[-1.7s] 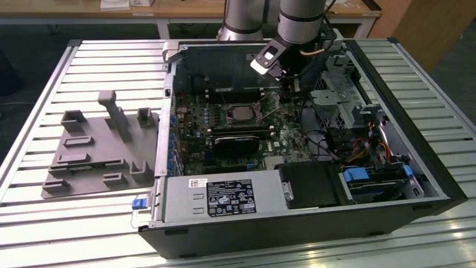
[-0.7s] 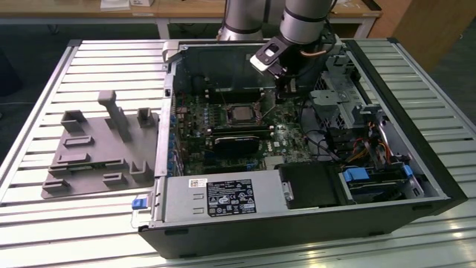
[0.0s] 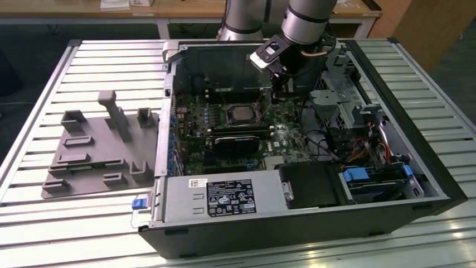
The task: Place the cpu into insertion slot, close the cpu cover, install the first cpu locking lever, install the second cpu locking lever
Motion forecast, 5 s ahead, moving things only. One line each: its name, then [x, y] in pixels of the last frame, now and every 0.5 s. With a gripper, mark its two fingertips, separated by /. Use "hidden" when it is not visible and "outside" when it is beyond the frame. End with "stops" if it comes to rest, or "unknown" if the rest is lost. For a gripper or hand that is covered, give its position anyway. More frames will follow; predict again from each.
metal CPU locking lever: [266, 111] [264, 110] [262, 109] [261, 109] [259, 109] [258, 110] [256, 110] [255, 111] [253, 112] stops
gripper: [272, 106]/[272, 106] [271, 106]/[271, 106] [265, 106]/[265, 106] [260, 107]/[260, 106] [258, 107]/[258, 107] [256, 107]/[256, 107] [253, 108]/[253, 108] [253, 109]/[253, 109] [251, 110]/[251, 110] [248, 111]/[248, 111] [246, 112]/[245, 112]

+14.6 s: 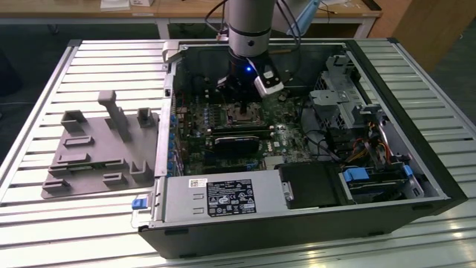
gripper: [243, 113]/[243, 113] [243, 114]/[243, 114] [240, 114]/[240, 114] [237, 114]/[237, 114] [234, 115]/[234, 115] stops

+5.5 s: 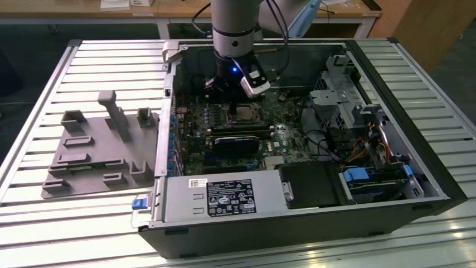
gripper: [234, 115]/[234, 115] [234, 114]/[234, 114] [235, 113]/[235, 113] [241, 113]/[241, 113] [246, 113]/[246, 113] [246, 113]/[246, 113] [246, 112]/[246, 112] [246, 109]/[246, 109] [247, 106]/[247, 106] stops

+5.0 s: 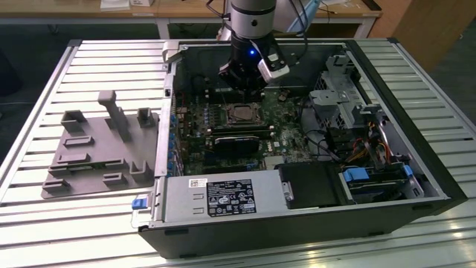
gripper: [247, 104]/[247, 104] [246, 104]/[246, 104] [244, 104]/[244, 104] [243, 104]/[243, 104] [242, 104]/[242, 104] [240, 104]/[240, 104] [238, 104]/[238, 104] [235, 104]/[235, 104] [232, 105]/[232, 105] [229, 105]/[229, 105] [227, 105]/[227, 105]

